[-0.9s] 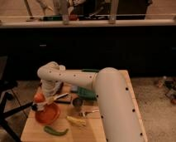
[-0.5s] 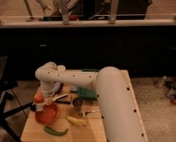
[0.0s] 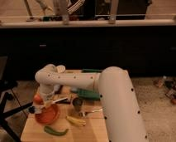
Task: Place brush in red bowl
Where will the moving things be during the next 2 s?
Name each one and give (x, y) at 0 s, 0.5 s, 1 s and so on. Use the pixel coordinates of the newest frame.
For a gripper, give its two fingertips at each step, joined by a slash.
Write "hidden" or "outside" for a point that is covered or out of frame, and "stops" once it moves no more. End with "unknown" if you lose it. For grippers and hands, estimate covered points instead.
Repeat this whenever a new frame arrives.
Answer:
robot's right gripper: (45, 107)/(45, 106) (45, 108)/(44, 107) (45, 109)/(45, 108) (46, 111)/(44, 106) (47, 116)/(42, 102)

